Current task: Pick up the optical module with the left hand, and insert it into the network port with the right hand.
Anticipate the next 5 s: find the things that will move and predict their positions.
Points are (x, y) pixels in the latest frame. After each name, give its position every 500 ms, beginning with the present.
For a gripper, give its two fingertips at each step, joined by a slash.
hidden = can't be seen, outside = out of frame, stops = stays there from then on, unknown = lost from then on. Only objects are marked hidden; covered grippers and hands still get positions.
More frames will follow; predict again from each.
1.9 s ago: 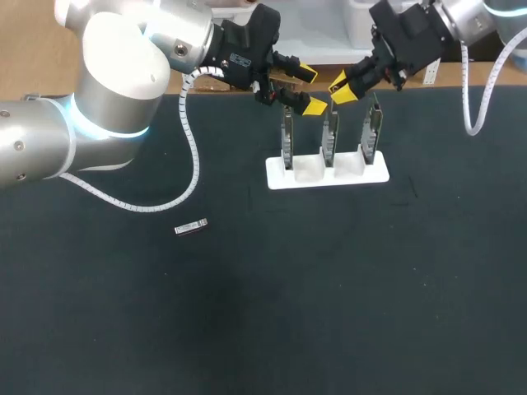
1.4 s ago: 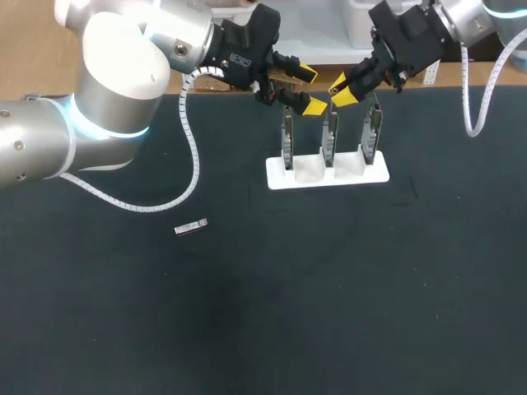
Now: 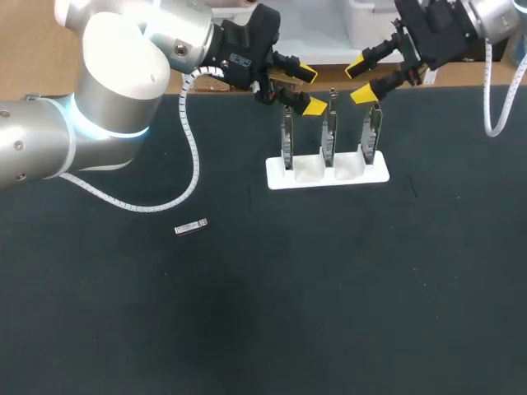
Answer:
silver optical module: (332, 101) (332, 101) (332, 101) (332, 101) (332, 103) (332, 107) (331, 114) stops
robot's right gripper: (353, 97)/(349, 74) (351, 86)/(351, 85) (343, 85)/(343, 85) (332, 81)/(332, 81) (329, 84)/(329, 83) (329, 89)/(329, 89) (329, 98)/(329, 98) (328, 99)/(328, 99) (330, 102)/(330, 102) (328, 93)/(328, 93) (357, 72)/(356, 72)

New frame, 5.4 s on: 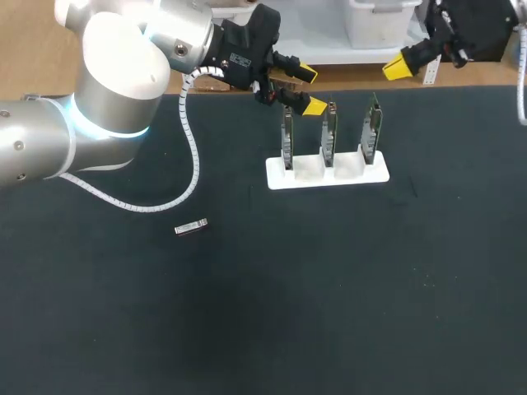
robot's left gripper: (313, 79)/(322, 107) (313, 79)/(322, 107) (313, 79)/(322, 107) (313, 79)/(322, 107) (313, 79)/(322, 107) (313, 79)/(322, 108) (313, 79)/(322, 107) (302, 69)/(312, 100) (255, 77)/(275, 107) (213, 126)/(244, 159) (196, 154)/(220, 190)
robot's right gripper: (386, 74)/(386, 74) (403, 86)/(403, 86) (403, 89)/(403, 89) (398, 89)/(398, 89) (397, 90)/(396, 86) (401, 102)/(393, 79) stops

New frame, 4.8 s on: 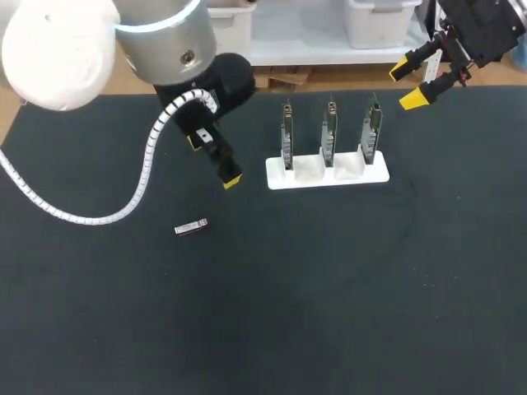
robot's left gripper: (200, 146)/(228, 181) (189, 169)/(210, 202) (191, 171)/(212, 202) (199, 166)/(216, 202) (178, 193)/(194, 232) (169, 203)/(183, 240) (172, 203)/(184, 239) (181, 204)/(191, 239) (176, 209)/(186, 245) (179, 209)/(189, 245) (180, 214)/(191, 249)

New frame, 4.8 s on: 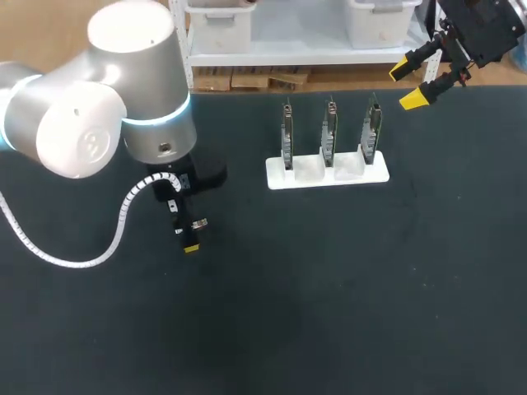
silver optical module: (191, 226) (191, 226) (191, 226) (191, 226) (190, 226) (194, 217) (178, 184) (174, 172) (179, 163) (221, 109) (243, 86)
robot's left gripper: (180, 212)/(191, 247) (179, 215)/(191, 250) (178, 216)/(190, 251) (179, 219)/(189, 247) (181, 230)/(183, 234) (184, 223)/(186, 227) (171, 191)/(172, 196) (165, 177)/(166, 182) (172, 170)/(173, 176) (215, 114)/(215, 121) (237, 91)/(236, 97)

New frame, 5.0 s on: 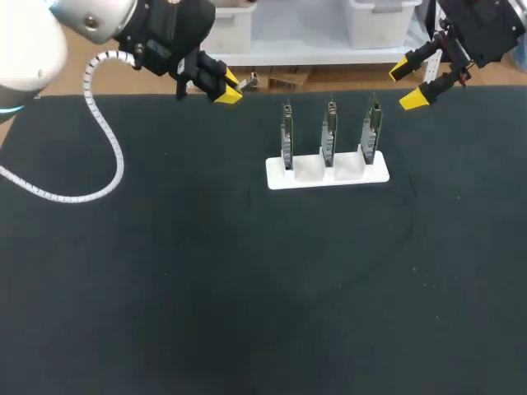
silver optical module: (243, 86) (251, 77) (277, 63) (301, 54) (310, 53) (328, 49) (349, 54) (362, 57) (364, 56) (372, 65) (386, 66)
robot's left gripper: (237, 91)/(236, 97) (242, 84)/(242, 90) (274, 69)/(275, 75) (301, 62)/(301, 67) (305, 60)/(305, 66) (328, 57)/(328, 63) (356, 66)/(356, 71) (362, 64)/(362, 70) (361, 63)/(362, 68) (371, 76)/(372, 82) (386, 70)/(387, 76)

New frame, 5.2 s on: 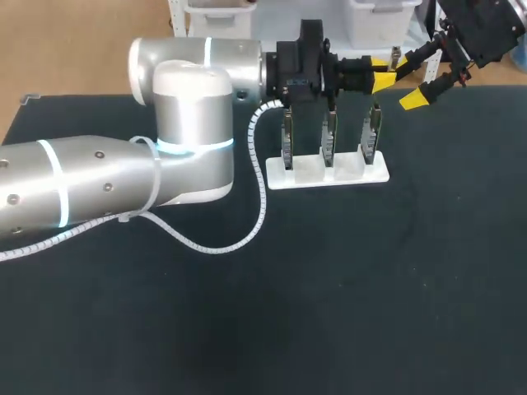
silver optical module: (393, 64) (393, 67) (388, 73) (387, 74) (388, 71) (387, 71) (385, 71) (381, 70) (382, 69) stops
robot's left gripper: (391, 71)/(392, 76) (394, 74)/(395, 79) (386, 84)/(387, 89) (385, 82)/(386, 86) (386, 80)/(388, 84) (384, 81)/(386, 85) (383, 79)/(384, 84) (379, 80)/(380, 84) (380, 78)/(382, 82) (383, 79)/(385, 83) (384, 80)/(385, 84)

